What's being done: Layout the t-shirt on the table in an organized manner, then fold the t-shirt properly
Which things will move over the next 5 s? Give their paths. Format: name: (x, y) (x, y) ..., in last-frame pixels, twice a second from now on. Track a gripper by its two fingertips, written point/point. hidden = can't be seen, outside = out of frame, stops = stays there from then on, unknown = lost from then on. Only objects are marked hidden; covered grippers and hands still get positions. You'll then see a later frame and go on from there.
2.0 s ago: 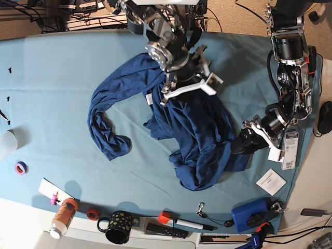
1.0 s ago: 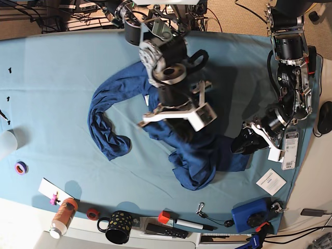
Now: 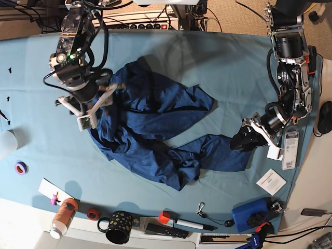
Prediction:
blue long-sleeve t-shirt: (157, 127) (157, 127) (155, 126) (154, 126) (146, 125) (137, 122) (139, 120) (138, 120) (137, 120) (133, 122) (126, 127)
robot's left gripper: (244, 153)/(234, 151) (243, 148)/(234, 146) (238, 147)/(229, 146) (238, 140)/(229, 138) (238, 140)/(229, 139) (238, 140)/(229, 139) (226, 140)/(217, 139) (223, 140)/(214, 139) (223, 140)/(214, 139) (223, 140)/(214, 139) (223, 137)/(214, 136)
robot's right gripper: (111, 111)/(97, 114) (109, 107)/(95, 111) (102, 98)/(89, 100) (103, 104)/(102, 104) (79, 127)/(77, 127) (38, 113)/(24, 111) (75, 104)/(63, 106) (99, 105)/(86, 113) (97, 111)/(84, 117) (68, 162)/(67, 162) (40, 179)/(30, 177)

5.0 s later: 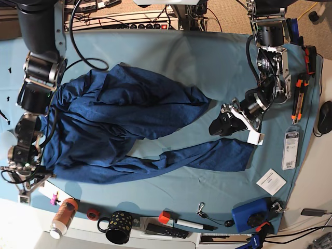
robot's left gripper: (223, 137)/(214, 136) (221, 134)/(213, 133) (192, 116)/(184, 111) (179, 124)/(170, 112) (177, 107)/(168, 95) (178, 106)/(169, 94) (178, 106)/(169, 94) (179, 98)/(171, 86) (127, 90)/(120, 74) (117, 83)/(113, 68) (124, 84)/(121, 71)
robot's right gripper: (40, 179)/(30, 177) (57, 176)/(44, 176) (78, 117)/(66, 122) (65, 104)/(52, 106) (44, 102)/(34, 99) (49, 112)/(40, 107) (46, 116)/(45, 115) (33, 130)/(33, 130) (35, 127)/(34, 127) stops

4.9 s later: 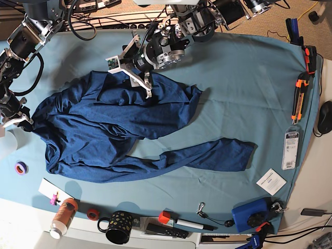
blue long-sleeve t-shirt: (121, 127) (121, 127) (121, 127) (121, 127) (124, 130) (129, 135) (133, 138) stops
robot's left gripper: (125, 85)/(121, 71) (117, 78)/(117, 77) (120, 82)/(116, 64) (122, 82)/(122, 81) (145, 116)/(145, 115) (232, 164)/(232, 163) (225, 128)/(224, 127) (240, 151)/(223, 139) (221, 148)/(206, 138) (212, 155)/(197, 146) (211, 164)/(198, 159)

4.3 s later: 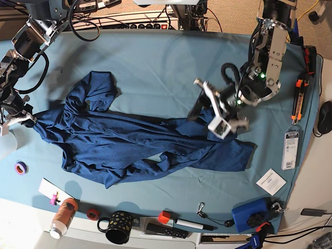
blue long-sleeve t-shirt: (133, 139) (133, 139) (133, 139) (133, 139) (134, 138) (136, 137) (136, 137) (136, 136) (135, 133) (135, 127) (136, 124)
robot's left gripper: (205, 131)/(192, 120) (222, 159)/(208, 153) (192, 171)/(178, 165) (191, 155)/(183, 153) (171, 148)/(170, 148) (157, 98)/(156, 98) (186, 161)/(175, 153) (177, 144)/(167, 137) (166, 135)/(165, 134) (181, 94)/(180, 93) (187, 91)/(180, 85)

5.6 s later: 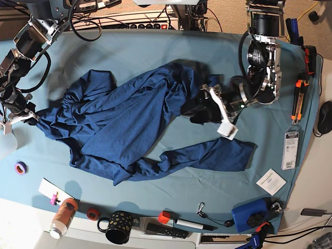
blue long-sleeve t-shirt: (136, 123) (136, 123) (136, 123) (136, 123) (138, 126) (140, 129) (142, 128) (144, 124) (145, 121) stops
robot's left gripper: (194, 123)/(185, 117) (171, 112)/(161, 102) (185, 126)/(174, 117) (181, 116)/(179, 114) (197, 130)/(197, 130) (245, 161)/(245, 160) (233, 103)/(233, 102) (226, 86)/(225, 85) (225, 75)/(224, 75) (225, 77)/(224, 76) (221, 77)/(220, 77)
robot's right gripper: (39, 120)/(39, 120) (39, 120)/(39, 120) (39, 120)/(39, 120) (39, 120)/(39, 120) (39, 120)/(39, 120) (39, 120)/(39, 120) (39, 119)/(39, 119) (44, 114)/(41, 113) (41, 111)/(36, 108) (43, 107)/(39, 101) (42, 113)/(37, 107)

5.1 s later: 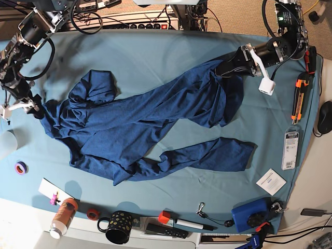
blue long-sleeve t-shirt: (145, 120) (145, 120) (145, 120) (145, 121) (145, 121) (142, 126) (145, 150) (154, 183) (161, 209) (159, 215) (163, 210)
robot's left gripper: (221, 78)/(220, 77) (221, 78)/(220, 77) (221, 77)/(220, 77) (221, 84)/(221, 84) (223, 87)/(222, 87) (224, 110)/(224, 110) (238, 181)/(237, 181) outside outside outside outside
robot's right gripper: (46, 114)/(40, 109) (49, 115)/(43, 109) (56, 118)/(50, 112) (56, 115)/(55, 114) (58, 115)/(57, 115) (49, 138)/(48, 138) (25, 185)/(24, 185) (36, 244)/(35, 243) outside outside outside

